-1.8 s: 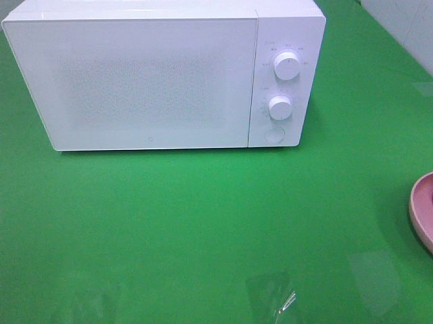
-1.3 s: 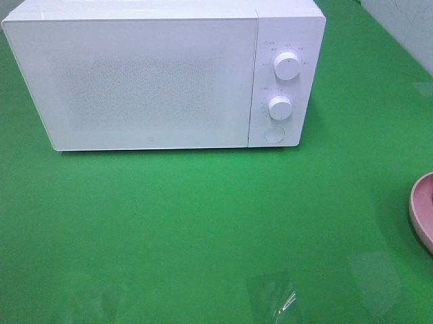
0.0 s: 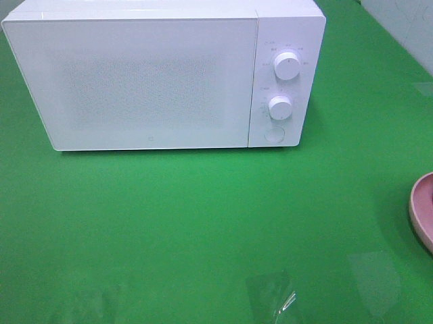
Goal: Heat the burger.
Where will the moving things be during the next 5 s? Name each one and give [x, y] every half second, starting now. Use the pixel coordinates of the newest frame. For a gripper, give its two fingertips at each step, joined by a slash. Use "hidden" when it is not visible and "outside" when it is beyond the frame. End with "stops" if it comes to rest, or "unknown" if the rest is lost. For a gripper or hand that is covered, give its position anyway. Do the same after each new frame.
black robot gripper: outside outside outside outside [389, 55]/[398, 54] [338, 87]/[347, 90] [318, 106]/[324, 111] [317, 115]/[321, 122] [314, 126]/[316, 134] [300, 141]/[302, 148] [290, 138]/[291, 144]

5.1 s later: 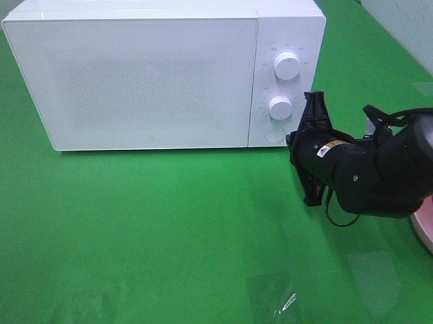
white microwave door: [139, 84] [139, 84] [139, 84] [139, 84] [134, 105] [96, 139] [88, 145] [84, 148] stops
black robot gripper: [288, 136]/[289, 142] [276, 135]/[277, 140] [274, 133]/[275, 138] [272, 132]/[273, 136] [272, 131]/[273, 136] [272, 131]/[273, 136] [272, 131]/[273, 136] [272, 139]/[271, 144] [278, 162]/[273, 168] [334, 213]/[327, 218] [389, 207]/[380, 212]

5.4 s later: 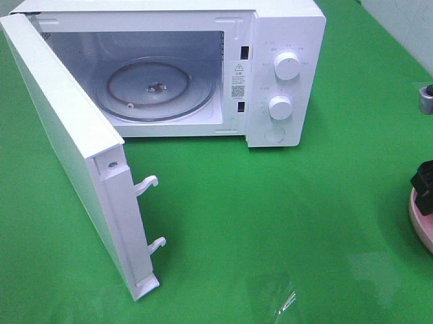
pink plate: [432, 216] [432, 216] [432, 216] [432, 216] [432, 215] hidden hidden hidden [429, 223] [409, 219] [378, 194]
black robot gripper: [432, 201]/[422, 208] [430, 219]/[411, 235] [432, 242]/[413, 260] [432, 246]/[423, 259] [432, 245]/[427, 256] [432, 232]/[431, 242] [432, 222]/[432, 232] [427, 232]/[425, 241] [416, 248]/[412, 258] [403, 249]/[401, 260] [380, 224]/[377, 234]

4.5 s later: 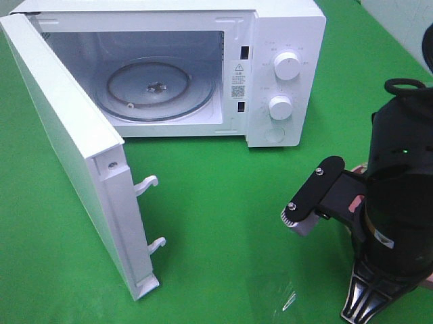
pink plate: [409, 219] [378, 194] [347, 168] [316, 149] [289, 157] [264, 165] [238, 151] [225, 147] [212, 144] [195, 135] [176, 122]
burger with lettuce: hidden hidden hidden [302, 130] [262, 137] [238, 142] [218, 126] [204, 127] [190, 128] [172, 122] [150, 108]
black robot gripper: [403, 249]/[401, 260] [380, 224]/[377, 234] [356, 198]/[354, 209] [333, 178]/[332, 189] [314, 181]/[313, 191] [297, 183]/[296, 194] [281, 168]/[279, 179] [269, 162]/[268, 173] [258, 156]/[257, 166] [241, 145]/[239, 156] [217, 131]/[216, 140]

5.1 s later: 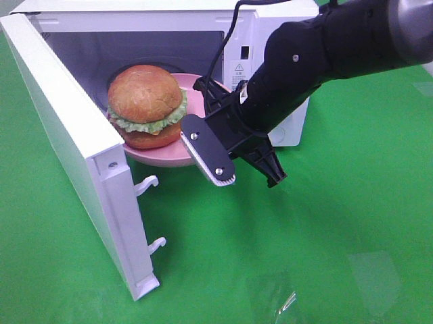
pink plate: [173, 119] [170, 110] [168, 100] [167, 93] [166, 91] stops
burger with lettuce: [147, 107] [146, 94] [145, 81] [146, 73] stops
black robot gripper: [214, 128]/[212, 138] [203, 119]/[202, 128] [191, 109]/[191, 117] [185, 102]/[185, 110] [183, 99]/[183, 109] [182, 97]/[182, 110] [181, 95]/[181, 112] [196, 100]/[195, 126] [229, 111]/[227, 140] [262, 126]/[258, 157] [354, 131]/[346, 166]

